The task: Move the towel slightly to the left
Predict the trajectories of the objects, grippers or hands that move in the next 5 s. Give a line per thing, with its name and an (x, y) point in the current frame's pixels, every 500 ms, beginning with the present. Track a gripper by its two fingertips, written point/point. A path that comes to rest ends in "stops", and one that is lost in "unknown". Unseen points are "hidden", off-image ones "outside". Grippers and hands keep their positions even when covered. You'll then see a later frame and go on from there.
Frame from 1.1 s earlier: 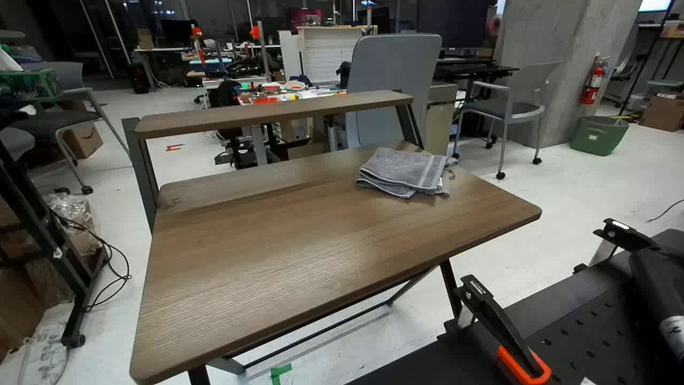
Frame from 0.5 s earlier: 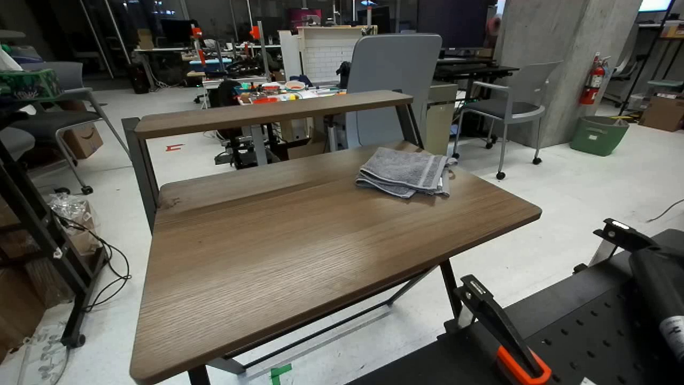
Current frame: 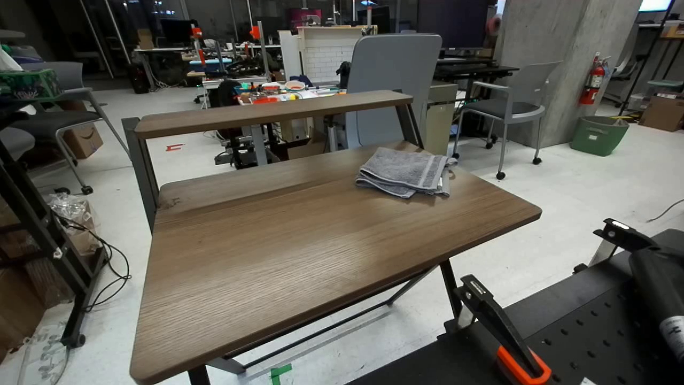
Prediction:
gray folded towel: (405, 172) (405, 172) (405, 172) (405, 172) (405, 172) (405, 172) (405, 172) (405, 172) (404, 173) (387, 180) (371, 188)
gripper: outside outside (565, 30)/(503, 17) (513, 77)/(461, 68) (489, 102)/(441, 94) (498, 104)/(449, 98) (486, 119)/(439, 116) (457, 146)/(415, 143) (441, 158)/(403, 156) (426, 173)/(388, 172) (398, 186)/(358, 187)

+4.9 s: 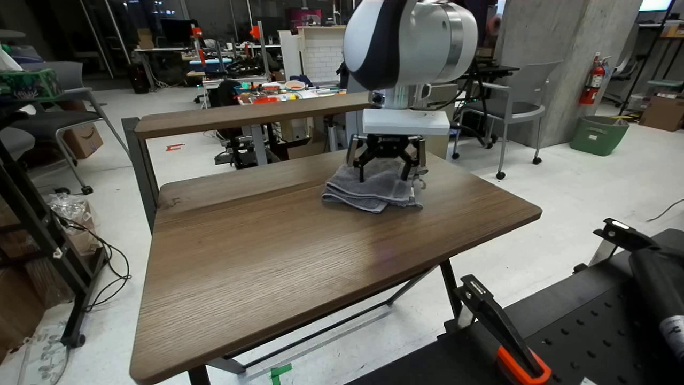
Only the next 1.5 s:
gray folded towel: (373, 186) (358, 202) (342, 218) (328, 233)
gripper: (402, 183)/(362, 184) (376, 212)/(333, 219) (365, 231)/(318, 244) (352, 190)/(304, 200)

